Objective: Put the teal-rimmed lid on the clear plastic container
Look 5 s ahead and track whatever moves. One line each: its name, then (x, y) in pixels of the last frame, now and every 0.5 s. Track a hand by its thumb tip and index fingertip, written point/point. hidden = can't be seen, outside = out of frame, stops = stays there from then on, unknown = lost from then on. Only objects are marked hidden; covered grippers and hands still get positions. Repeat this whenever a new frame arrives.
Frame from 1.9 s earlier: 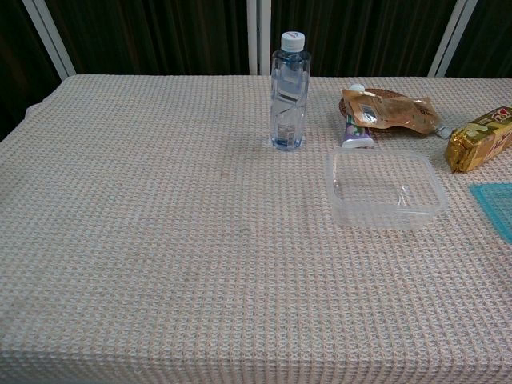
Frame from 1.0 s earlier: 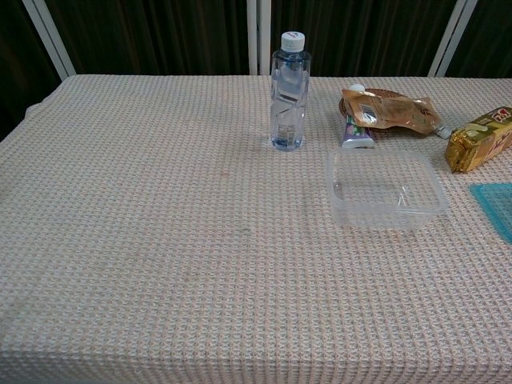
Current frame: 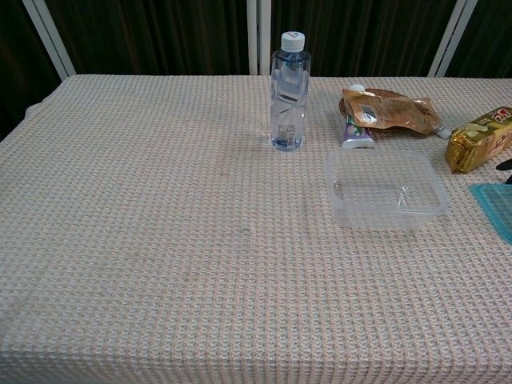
teal-rimmed lid: (502, 210) (501, 181) (477, 164) (422, 169) (392, 165) (391, 167) (391, 172) (389, 175) (389, 179) stops
right robot hand: (510, 254)/(496, 168) (510, 223)/(489, 133) (486, 203)/(454, 110) (424, 205)/(392, 113) (386, 197)/(365, 110) (379, 196)/(364, 114) (376, 202)/(364, 120) (374, 207)/(361, 122) (373, 212)/(360, 126) (373, 215)/(358, 129) (374, 217)/(358, 129)

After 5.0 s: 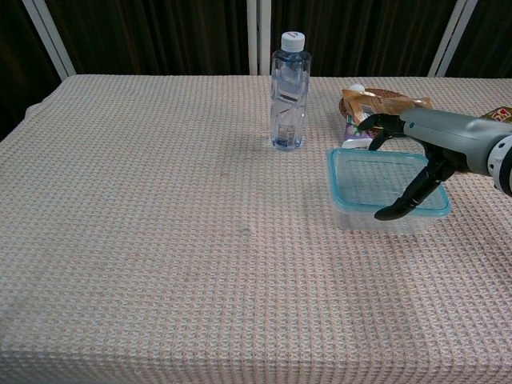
right robot hand: (374, 217)/(358, 129) (380, 225)/(354, 134) (387, 249)/(338, 139) (388, 274)/(329, 162) (390, 265)/(332, 152) (385, 232)/(337, 131) (376, 222)/(335, 129) (375, 226)/(334, 133) (411, 221)/(373, 123) (432, 224)/(397, 126) outside

